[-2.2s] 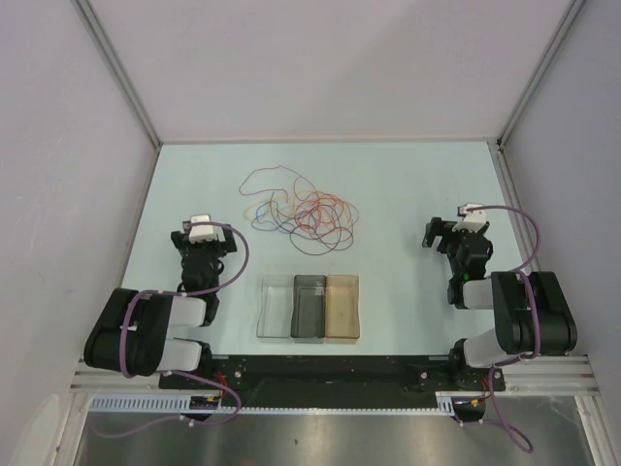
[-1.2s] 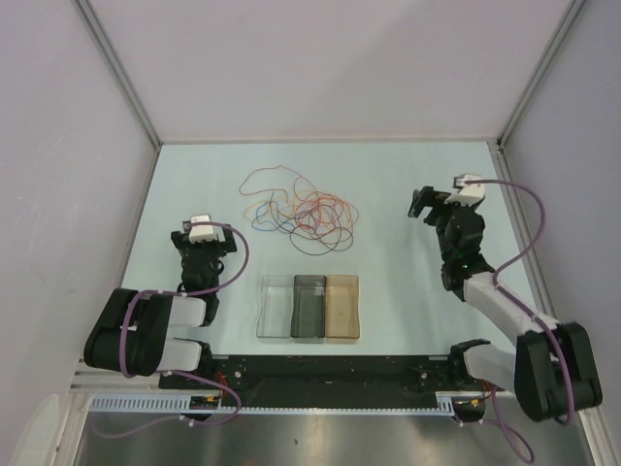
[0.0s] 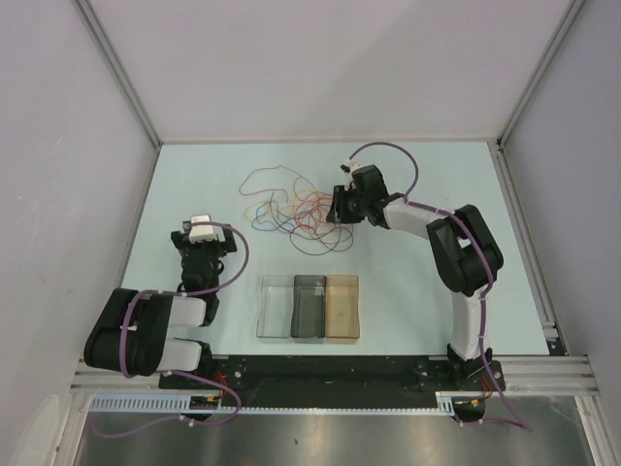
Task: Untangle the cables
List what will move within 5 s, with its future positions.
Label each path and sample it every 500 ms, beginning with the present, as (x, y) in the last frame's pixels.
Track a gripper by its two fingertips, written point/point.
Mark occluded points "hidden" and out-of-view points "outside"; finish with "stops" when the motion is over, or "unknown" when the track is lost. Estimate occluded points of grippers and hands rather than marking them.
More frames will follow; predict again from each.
dark brown cable: (321, 233) (318, 212) (311, 141) (332, 163) (336, 161) (342, 153) (353, 145) (358, 173) (359, 202) (341, 191) (350, 204)
robot's left gripper: (192, 228)/(224, 224) (191, 229)/(223, 224) (181, 199)/(211, 185) (266, 209)/(291, 214) (329, 218)/(353, 230) (361, 192)/(361, 192) (350, 171)/(350, 171) (367, 223)/(367, 223) (360, 239)/(360, 239) (341, 209)/(341, 209) (346, 229)/(346, 229)
robot's right gripper: (328, 219)/(336, 219) (326, 202)/(326, 202) (345, 80)/(345, 80) (343, 87)/(343, 87) (349, 87)/(349, 87) (362, 90)/(362, 90) (411, 82)/(411, 82) (408, 129)/(408, 129) (393, 149)/(393, 149) (390, 137)/(390, 137) (385, 147)/(385, 147)

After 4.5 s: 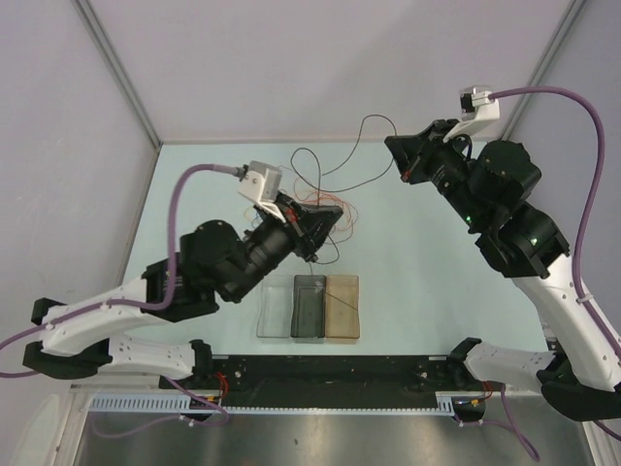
dark brown cable: (341, 190) (350, 203) (359, 221) (361, 246) (355, 264) (350, 280) (347, 298) (345, 308) stops
robot's left gripper: (341, 209)/(341, 209) (346, 230)/(346, 230) (367, 265)/(367, 265) (363, 310)/(363, 310) (374, 301)/(374, 301) (357, 301)/(357, 301) (356, 307)/(356, 307) (338, 311)/(353, 315) (322, 300)/(342, 304) (338, 310)/(340, 310) (346, 311)/(348, 312)
robot's right gripper: (390, 137)/(390, 137) (385, 147)/(385, 147) (391, 164)/(391, 164) (384, 200)/(384, 200) (374, 216)/(374, 216) (361, 248)/(361, 248) (359, 286)/(359, 286) (356, 298)/(356, 298) stops

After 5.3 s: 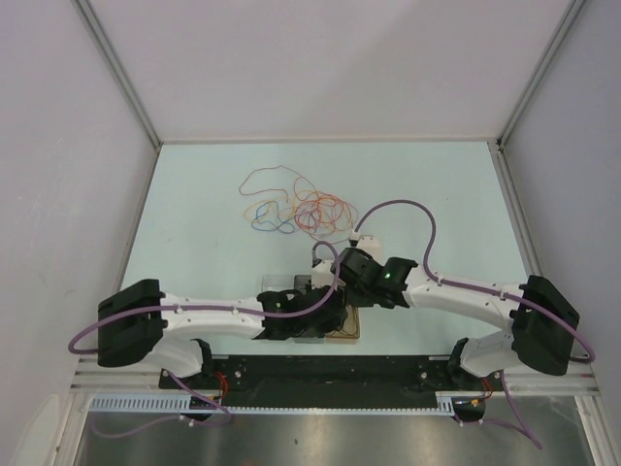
blue cable: (279, 218) (279, 218) (279, 218) (279, 218) (279, 218) (280, 219) (280, 220) (280, 191) (251, 119) (264, 214) (270, 288)
robot's left gripper: (333, 310)/(346, 314) (317, 292)/(345, 299) (290, 249)/(319, 250) (262, 225)/(287, 218) (259, 230)/(279, 220) (258, 232)/(275, 221) (262, 229)/(269, 225) (261, 182)/(261, 182) (217, 106)/(217, 106) (238, 192)/(238, 192) (244, 258)/(244, 258)
robot's right gripper: (352, 299)/(352, 299) (348, 290)/(359, 290) (355, 267)/(368, 268) (359, 266)/(373, 266) (358, 270)/(372, 270) (366, 265)/(380, 265) (367, 267)/(378, 268) (368, 266)/(377, 267) (370, 261)/(378, 261) (374, 263)/(382, 263) (375, 264)/(383, 264)

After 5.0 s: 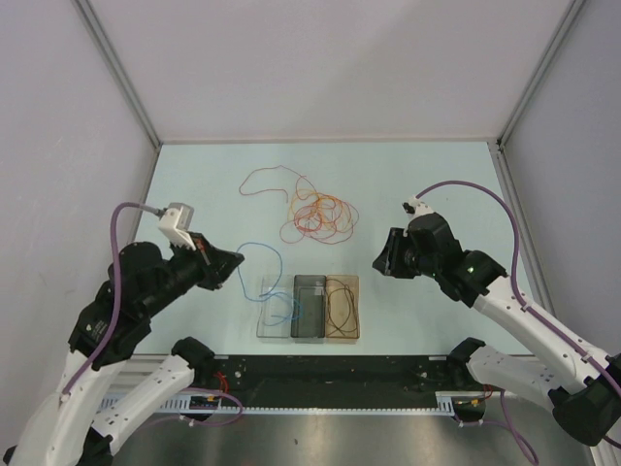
blue cable: (271, 287) (268, 294) (270, 298) (274, 302) (277, 305) (277, 306) (278, 307) (277, 309) stops
robot's left gripper: (243, 255)/(243, 255) (248, 281)/(248, 281) (248, 286)/(248, 286) (257, 292)/(257, 292) (260, 298)/(260, 298) (262, 298)/(262, 298) (274, 300)/(274, 300) (268, 306)/(268, 306) (262, 313)/(281, 309) (245, 267)/(273, 260) (257, 207)/(279, 201)

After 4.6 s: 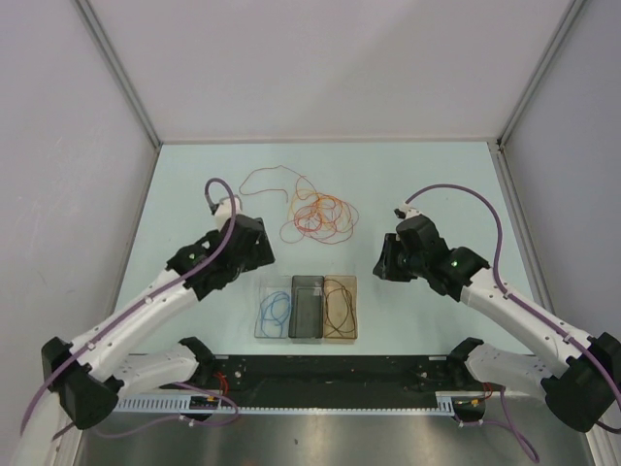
red cable: (289, 191) (289, 191) (289, 191) (291, 191) (297, 185) (299, 151) (300, 109) (291, 220) (292, 276) (316, 283) (312, 276)
robot's left gripper: (240, 257)/(267, 250) (266, 194)/(288, 188) (286, 176)/(303, 168) (294, 170)/(301, 166) (295, 164)/(295, 164) (296, 63)/(296, 63) (286, 75)/(286, 75) (288, 202)/(288, 202) (286, 245)/(286, 245) (301, 242)/(301, 242) (298, 219)/(298, 219)
robot's right gripper: (375, 270)/(381, 271) (374, 271)/(382, 272) (368, 276)/(375, 277) (369, 274)/(376, 275) (372, 275)/(378, 275) (379, 270)/(385, 271) (388, 258)/(396, 259) (384, 212)/(391, 212) (381, 204)/(387, 204) (383, 206)/(389, 206) (384, 209)/(390, 209)

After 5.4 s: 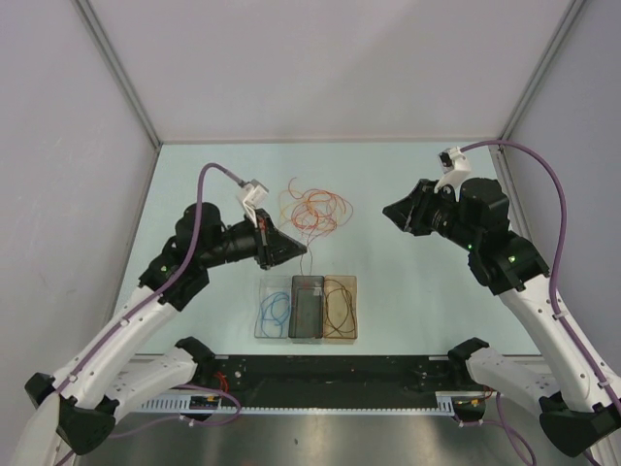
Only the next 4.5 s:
red cable: (308, 275) (318, 294) (311, 296) (309, 297) (307, 296) (304, 294) (301, 292) (302, 295) (303, 298) (304, 301)
robot's left gripper: (306, 249)/(306, 249) (312, 290)/(312, 290) (301, 300)/(301, 300) (294, 305)/(294, 305) (284, 308)/(284, 308) (277, 306)/(277, 306) (279, 307)/(279, 307) (281, 306)/(281, 306) stops
robot's right gripper: (386, 209)/(391, 209) (385, 209)/(391, 209) (368, 217)/(373, 217) (326, 257)/(330, 256) (311, 278)/(314, 278) (303, 291)/(306, 291) (329, 252)/(343, 253) (305, 261)/(317, 263) (305, 264)/(305, 264) (311, 284)/(311, 284)

